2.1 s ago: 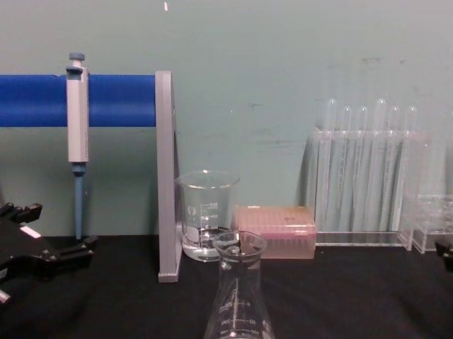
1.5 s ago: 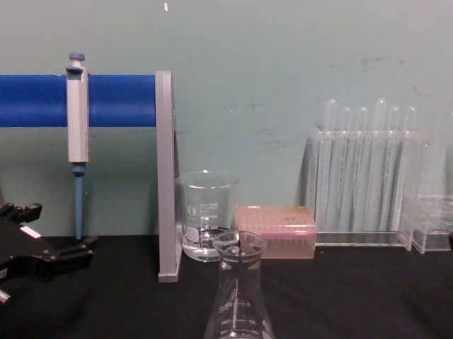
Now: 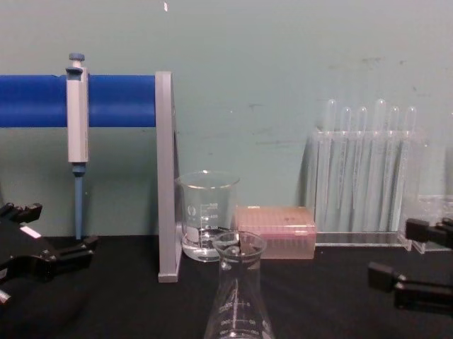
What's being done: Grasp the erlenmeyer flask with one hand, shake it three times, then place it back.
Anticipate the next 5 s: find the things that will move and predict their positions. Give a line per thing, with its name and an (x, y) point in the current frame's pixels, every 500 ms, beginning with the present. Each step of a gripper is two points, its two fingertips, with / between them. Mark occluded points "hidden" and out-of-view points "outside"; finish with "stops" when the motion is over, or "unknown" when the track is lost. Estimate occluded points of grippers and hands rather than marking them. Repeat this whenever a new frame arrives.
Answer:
robot's right gripper: (373, 270)/(410, 227) (333, 282)/(366, 236) (298, 281)/(330, 241) (264, 283)/(293, 242) (232, 282)/(261, 241) (217, 279)/(246, 238) (209, 283)/(238, 243) (208, 284)/(236, 243) (209, 284)/(237, 243) (211, 277)/(232, 247) (216, 271)/(229, 252)

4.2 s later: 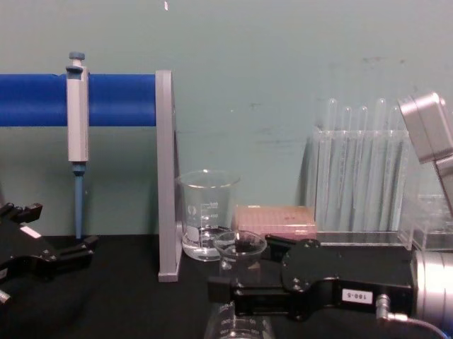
glass erlenmeyer flask: (239, 315) (239, 315) (239, 315) (250, 294) (267, 198) (288, 163) (295, 147) (254, 162) (175, 178) (215, 168) (350, 154)
robot's right gripper: (209, 283)/(236, 244) (214, 273)/(230, 251) (216, 271)/(229, 252) (228, 243)/(242, 227) (251, 136)/(270, 126) (282, 78)/(306, 73) (289, 86)/(314, 82) (246, 97)/(270, 91) (145, 109)/(171, 101) (183, 102)/(207, 96) (344, 89)/(368, 85)

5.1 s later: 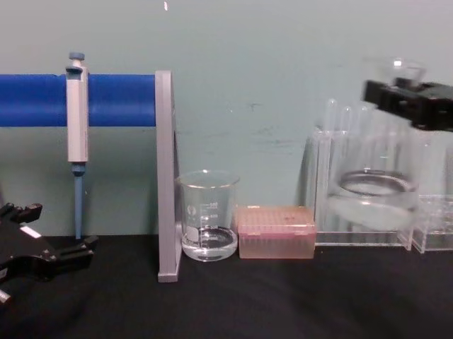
glass erlenmeyer flask: (380, 151) (384, 157) (358, 166) (223, 185) (207, 183) (314, 165) (437, 161) (448, 169) (377, 177) (286, 182) (251, 189)
robot's right gripper: (374, 89)/(399, 85) (431, 92)/outside (349, 104)/(373, 100) (204, 118)/(228, 111) (176, 117)/(200, 111) (301, 98)/(324, 93) (450, 100)/outside outside (367, 112)/(392, 107) (260, 121)/(282, 114) (228, 123)/(250, 116)

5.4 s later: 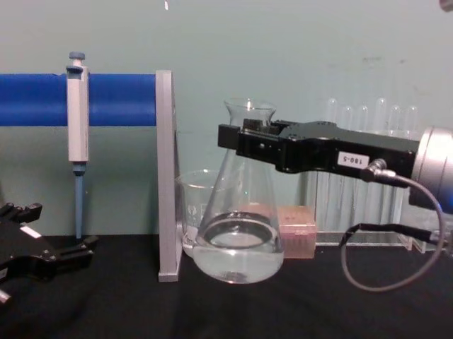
glass erlenmeyer flask: (241, 196) (244, 221) (248, 246) (252, 269) (252, 290) (251, 299) (251, 305) (251, 309) stops
robot's right gripper: (224, 131)/(244, 125) (225, 154)/(245, 147) (226, 181)/(245, 173) (233, 211)/(250, 200) (227, 235)/(243, 222) (227, 246)/(243, 233) (227, 256)/(243, 243) (226, 261)/(243, 248) (225, 263)/(242, 249) (226, 263)/(242, 250) (222, 273)/(246, 252)

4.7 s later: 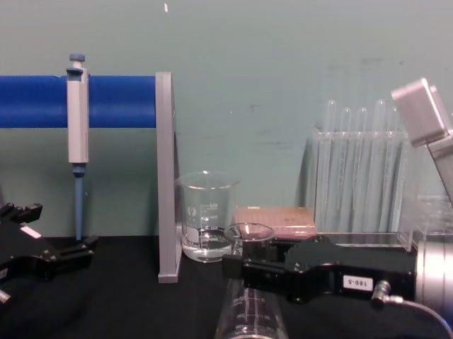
robot's right gripper: (226, 264)/(242, 250) (218, 275)/(249, 249) (217, 274)/(252, 245) (218, 276)/(253, 247) (238, 291)/(270, 260) (299, 253)/(331, 229) (351, 180)/(394, 165) (345, 232)/(396, 216) (339, 273)/(389, 257) stops

